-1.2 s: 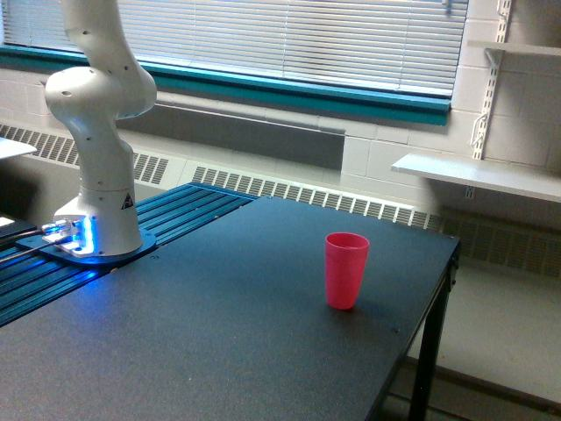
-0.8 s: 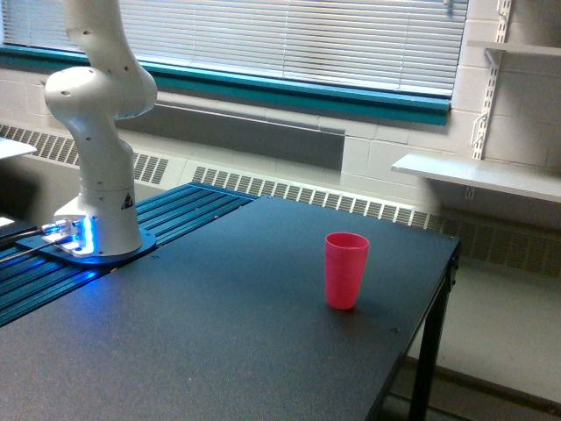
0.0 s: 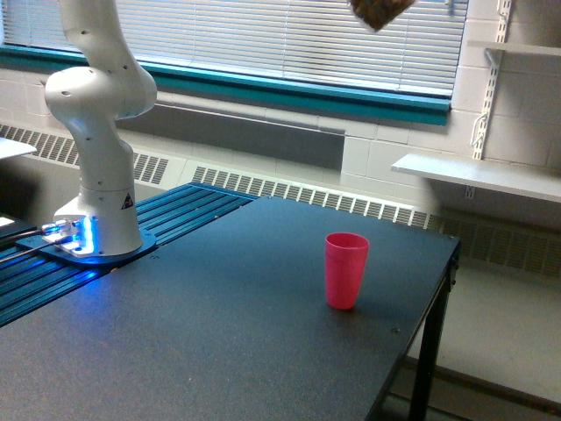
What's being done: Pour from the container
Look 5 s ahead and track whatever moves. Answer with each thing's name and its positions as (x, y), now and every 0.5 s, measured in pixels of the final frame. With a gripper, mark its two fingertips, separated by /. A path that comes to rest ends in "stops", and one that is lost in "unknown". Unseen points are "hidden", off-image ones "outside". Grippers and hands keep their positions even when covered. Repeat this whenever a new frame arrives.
clear plastic cup: (389, 1) (372, 18) (357, 45) (342, 73) (328, 101) (328, 115) (328, 129) (327, 143) (325, 157) (327, 170) (334, 183)
brown almonds: (379, 9) (354, 34) (339, 61) (324, 87) (309, 114) (310, 128) (311, 141) (311, 154) (311, 166) (315, 178) (323, 191)
gripper: outside (367, 16)/(370, 16) (344, 50)/(347, 50) (329, 81)/(331, 81) (320, 106)/(322, 105) (319, 130)/(322, 129) (319, 140)/(322, 139) (320, 144)/(323, 143) (315, 160)/(318, 159) (318, 176)/(321, 175) (325, 184)/(328, 182)

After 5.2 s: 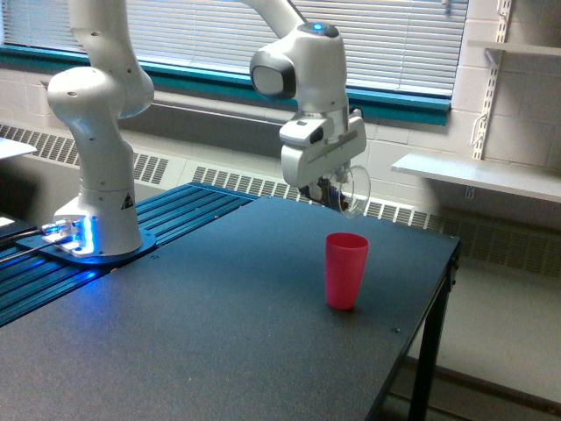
clear plastic cup: (337, 188) (338, 195) (339, 202) (337, 206) (332, 207) (329, 207) (330, 206) (335, 207) (340, 212) stops
brown almonds: (326, 196) (332, 206) (337, 216) (340, 222) (335, 223) (328, 222) (322, 218) (323, 217) (335, 225) (346, 234) (357, 250)
gripper: (327, 189)/(329, 188) (329, 199)/(331, 198) (330, 203)/(333, 201) (328, 205)/(331, 203) (322, 206)/(324, 204) (318, 208)/(321, 206) (318, 207)/(320, 206) (322, 206)/(325, 204) (327, 210)/(330, 209) stops

